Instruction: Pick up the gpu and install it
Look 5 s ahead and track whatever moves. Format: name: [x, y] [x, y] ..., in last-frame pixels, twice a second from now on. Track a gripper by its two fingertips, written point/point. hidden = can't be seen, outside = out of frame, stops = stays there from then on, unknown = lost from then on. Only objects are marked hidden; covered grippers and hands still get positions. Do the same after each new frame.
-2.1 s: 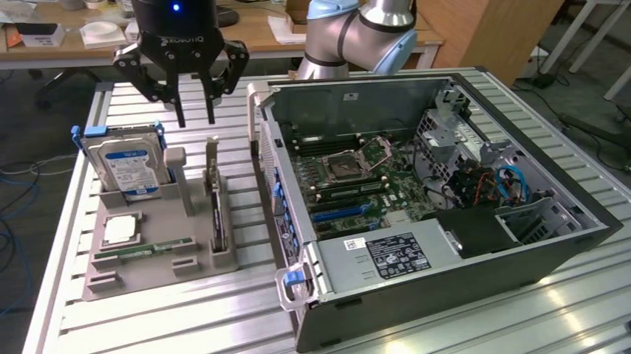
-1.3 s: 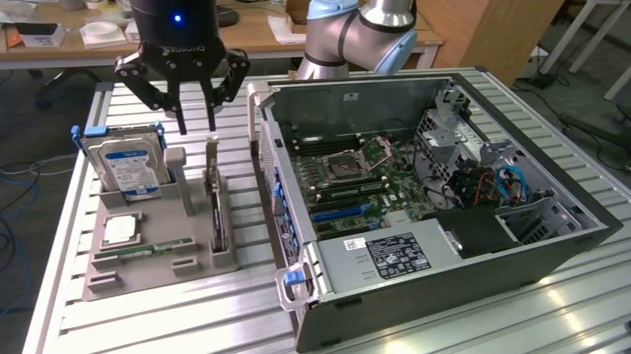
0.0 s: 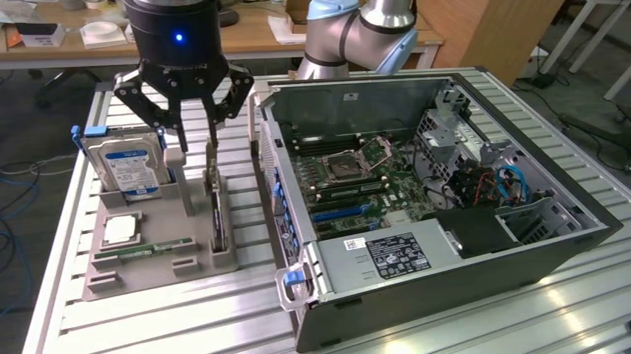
gripper: [213, 144]/[186, 147] [214, 151]/[187, 155] [215, 158]/[188, 162] [216, 164]/[190, 169] [216, 170]/[191, 175] [218, 172]/[192, 177] [218, 177]/[193, 181] [219, 181]/[194, 186] [220, 185]/[195, 190] [220, 189]/[196, 193] [221, 192]/[197, 196]

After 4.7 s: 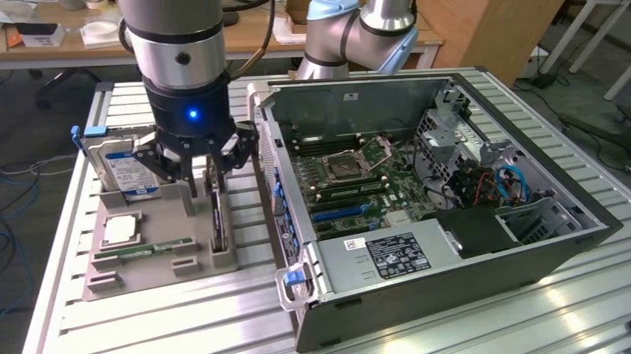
gripper: [221, 190]/[196, 194] [221, 193]/[197, 198] [221, 196]/[197, 201] [222, 199]/[198, 204] [222, 203]/[199, 207] [223, 206]/[200, 211] [223, 208]/[200, 213] [226, 209]/[203, 213] [227, 210]/[204, 214] [228, 212]/[205, 216] [228, 215]/[206, 219]

